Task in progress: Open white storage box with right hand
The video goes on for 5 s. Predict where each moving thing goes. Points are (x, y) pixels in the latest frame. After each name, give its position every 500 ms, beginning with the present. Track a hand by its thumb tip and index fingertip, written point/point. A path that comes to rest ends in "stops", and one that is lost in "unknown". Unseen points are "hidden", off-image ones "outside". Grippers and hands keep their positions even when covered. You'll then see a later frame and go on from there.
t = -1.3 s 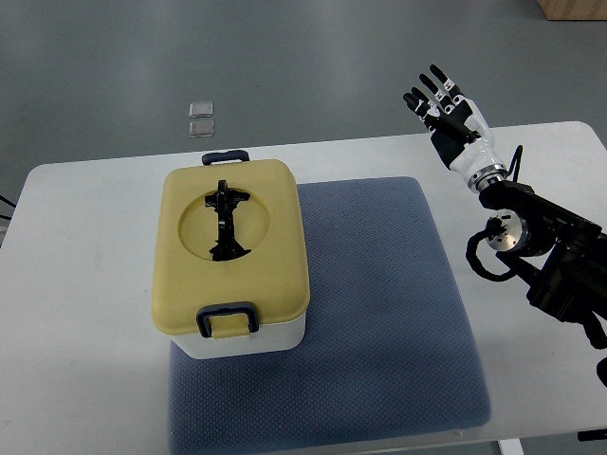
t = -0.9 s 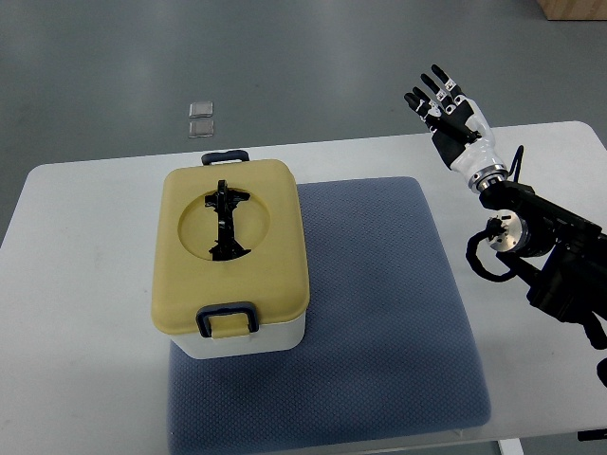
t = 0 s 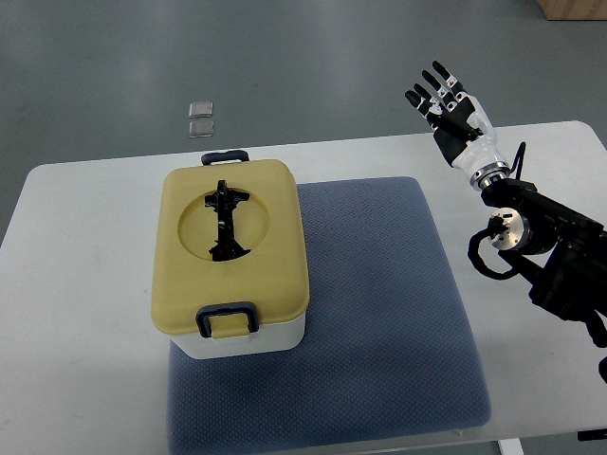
yellow box lid with black handle: (230, 244) (230, 244) (230, 244) (230, 244) (230, 244) (230, 244) (229, 244) (218, 232) (252, 178) (348, 163) (387, 186)
white and black robot hand: (430, 117)/(436, 64) (351, 69)/(373, 10) (257, 156)/(185, 72) (251, 178)/(188, 128) (246, 200)/(190, 183) (240, 219)/(193, 230) (236, 223)/(206, 235) (224, 208)/(194, 221) (267, 149)/(235, 154) (367, 141)/(339, 138) (405, 169)/(373, 156)

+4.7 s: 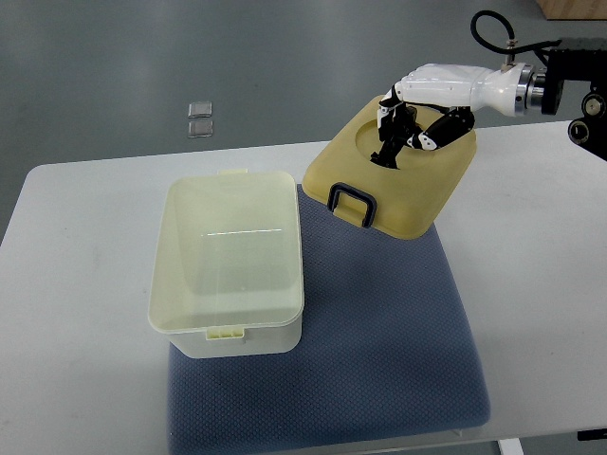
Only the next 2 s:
yellow box lid with black handle: (391, 162) (385, 202) (379, 242) (377, 249) (377, 249)
white and black robot hand: (411, 143)/(384, 138) (402, 185)/(366, 167) (393, 228)/(348, 196) (380, 200)/(342, 141) (400, 107)/(409, 51)

